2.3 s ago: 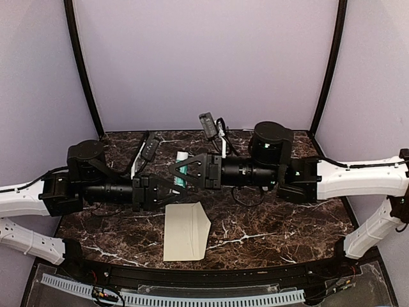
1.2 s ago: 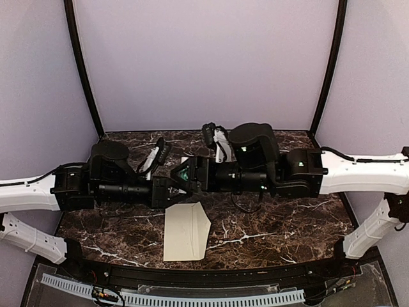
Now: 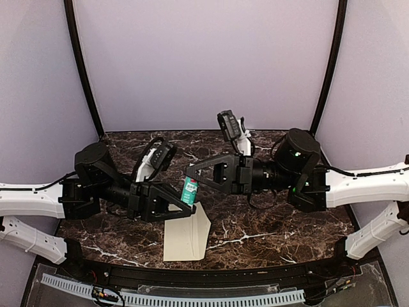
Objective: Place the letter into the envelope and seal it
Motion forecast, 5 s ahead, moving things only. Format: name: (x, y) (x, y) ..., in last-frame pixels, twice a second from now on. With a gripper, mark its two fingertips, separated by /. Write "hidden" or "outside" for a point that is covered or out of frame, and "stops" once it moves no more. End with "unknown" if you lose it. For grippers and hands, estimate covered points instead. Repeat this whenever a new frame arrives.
green and white glue stick: (190, 188) (186, 185) (182, 186) (179, 197) (173, 183) (173, 185) (174, 186) (172, 181) (172, 184) (170, 186) (166, 182)
robot's left gripper: (195, 208)/(191, 210) (194, 203)/(192, 205) (186, 201)/(190, 202) (177, 211)/(183, 212) (179, 199)/(183, 200) (181, 202)/(180, 204) (184, 206)/(181, 209) (181, 200)/(180, 202) (175, 191)/(179, 192) (178, 200)/(182, 201) (172, 199)/(174, 201)
robot's right gripper: (187, 173)/(184, 172) (183, 170)/(182, 169) (171, 174)/(177, 175) (172, 188)/(178, 188) (183, 174)/(199, 176) (183, 183)/(183, 178) (166, 185)/(166, 184) (165, 180)/(166, 179) (163, 174)/(169, 174) (172, 185)/(179, 185) (192, 167)/(207, 168)

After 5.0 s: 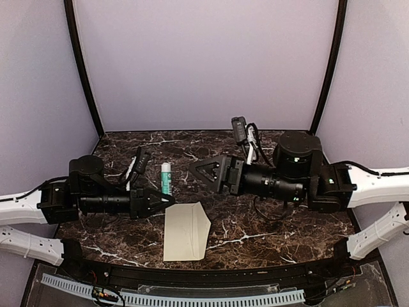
green and white glue stick: (166, 182) (173, 188) (174, 190) (171, 184) (166, 186) (167, 189) (170, 184) (171, 185) (172, 184) stops
robot's left gripper: (172, 199)/(174, 200) (179, 207)/(177, 209) (181, 211)/(177, 214) (175, 201)/(174, 204) (168, 199)/(172, 200) (167, 203)/(172, 205) (175, 203)/(175, 205) (178, 209)/(174, 212) (179, 208)/(174, 211) (179, 199)/(179, 201) (176, 198)/(181, 200)
robot's right gripper: (190, 166)/(206, 168) (192, 180)/(192, 175) (171, 182)/(171, 180) (169, 176)/(171, 175) (160, 177)/(166, 176) (164, 183)/(173, 184) (187, 175)/(197, 174) (177, 179)/(177, 175) (166, 186)/(165, 183) (167, 179)/(169, 178) (169, 180)/(175, 181)

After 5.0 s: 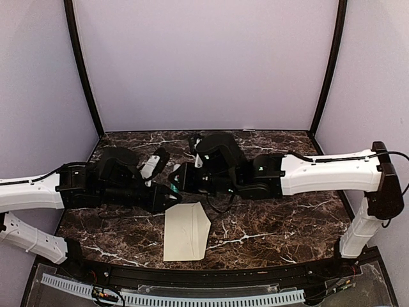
green and white glue stick: (174, 182) (180, 183) (173, 182) (177, 188) (180, 191) (185, 188) (190, 184) (196, 169) (201, 143) (200, 141) (200, 138)
robot's left gripper: (176, 197)/(181, 199) (180, 198)/(184, 199) (176, 201)/(177, 202) (180, 211)/(177, 213) (183, 212)/(180, 214) (180, 196)/(182, 198) (175, 197)/(179, 198) (165, 174)/(172, 173) (178, 158)/(174, 148) (192, 160)/(189, 148) (195, 150)/(190, 141)
robot's right gripper: (169, 179)/(175, 180) (172, 183)/(191, 189) (192, 177)/(202, 178) (183, 180)/(185, 175) (173, 186)/(173, 184) (169, 172)/(173, 172) (171, 176)/(176, 177) (196, 159)/(200, 161) (198, 132)/(200, 135) (196, 130)/(197, 132) (197, 126)/(198, 128)

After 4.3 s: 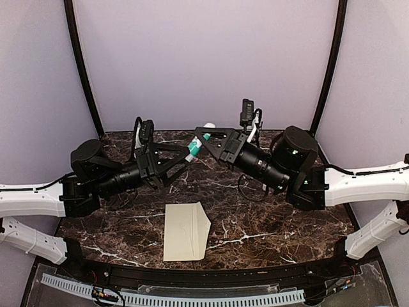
green and white glue stick: (200, 142) (200, 139) (201, 136) (194, 138) (180, 143) (170, 177) (167, 227) (167, 234) stops
robot's left gripper: (190, 162)/(188, 150) (195, 153)/(191, 143) (198, 149)/(194, 141) (197, 147)/(194, 142) (181, 152)/(179, 147) (166, 190)/(168, 187) (160, 236)/(163, 234) (161, 237)/(164, 235) (161, 236)/(165, 234) (162, 237)/(165, 235) (165, 237)/(169, 236)
robot's right gripper: (195, 131)/(197, 134) (197, 126)/(198, 128) (197, 125)/(199, 127) (198, 126)/(199, 128) (216, 136)/(220, 144) (225, 169)/(237, 176) (212, 228)/(229, 231) (201, 230)/(213, 232) (200, 221)/(207, 223) (202, 223)/(203, 223) (202, 223)/(202, 223)

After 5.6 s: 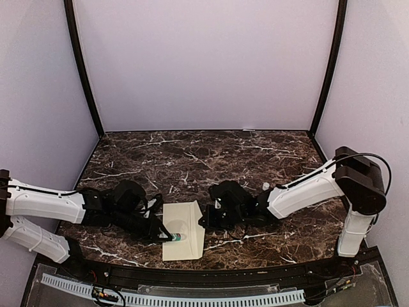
green and white glue stick: (173, 237) (172, 234) (171, 232) (173, 228) (176, 222) (179, 218) (176, 225) (173, 231) (171, 238) (173, 236) (176, 229)
robot's left gripper: (166, 239)/(171, 238) (166, 236)/(171, 235) (166, 234)/(171, 233) (167, 231)/(172, 230) (171, 225)/(177, 225) (174, 220)/(180, 220) (170, 226)/(176, 226) (168, 235)/(173, 236) (165, 242)/(171, 243) (167, 239)/(172, 240) (169, 233)/(174, 233)

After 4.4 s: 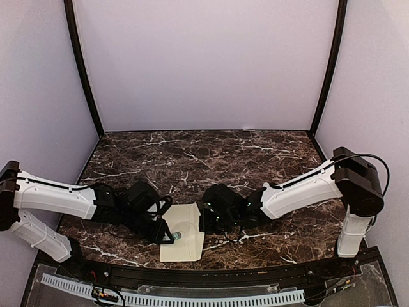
green and white glue stick: (173, 237) (176, 230) (179, 223) (184, 215) (184, 212) (183, 211) (187, 212) (190, 211) (192, 211) (187, 216) (180, 225)
cream envelope: (183, 233) (185, 226) (188, 219) (191, 212) (191, 213) (190, 218) stops
robot's left gripper: (167, 240)/(172, 241) (168, 234)/(173, 234) (172, 227)/(177, 227) (178, 220)/(184, 220) (180, 219)/(185, 219) (177, 215)/(182, 215) (182, 217)/(187, 217) (187, 216)/(192, 216) (187, 215)/(192, 215) (182, 220)/(187, 220) (174, 230)/(178, 231)
robot's right gripper: (200, 225)/(200, 225) (199, 223)/(199, 223) (197, 221)/(197, 221) (197, 218)/(198, 218) (201, 219)/(204, 220) (206, 217)/(223, 219) (204, 214)/(220, 218) (214, 216)/(217, 217) stops

